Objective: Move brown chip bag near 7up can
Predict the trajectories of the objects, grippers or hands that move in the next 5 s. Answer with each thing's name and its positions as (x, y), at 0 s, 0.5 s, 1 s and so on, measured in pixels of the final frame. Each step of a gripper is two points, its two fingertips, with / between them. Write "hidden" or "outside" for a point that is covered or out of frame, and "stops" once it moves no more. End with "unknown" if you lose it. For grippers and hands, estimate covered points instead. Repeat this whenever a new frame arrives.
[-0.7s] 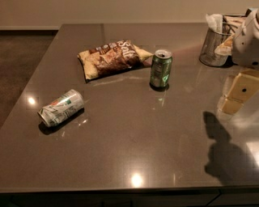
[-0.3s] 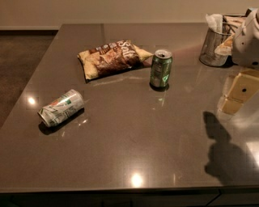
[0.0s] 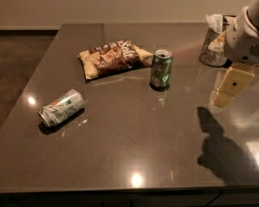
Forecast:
brown chip bag: (111, 59) (111, 59) (111, 59) (111, 59) (111, 59) (111, 59) (111, 59) (111, 59) (109, 60) (105, 61) (98, 65)
robot gripper: (215, 110)/(210, 48) (197, 98)/(195, 42) (179, 85)/(178, 36) (162, 75)/(162, 31) (145, 70)/(146, 30) (136, 70)/(136, 33) (130, 70)/(131, 36) (126, 69)/(125, 43) (123, 67)/(123, 52) (118, 66)/(118, 59) (111, 72)/(112, 65)

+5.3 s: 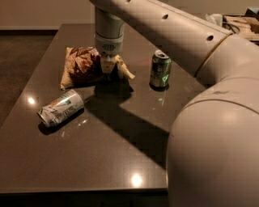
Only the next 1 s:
brown chip bag: (93, 68) (88, 73) (82, 78)
robot gripper: (107, 76)/(108, 70) (102, 81)/(104, 74) (98, 85)/(100, 78)

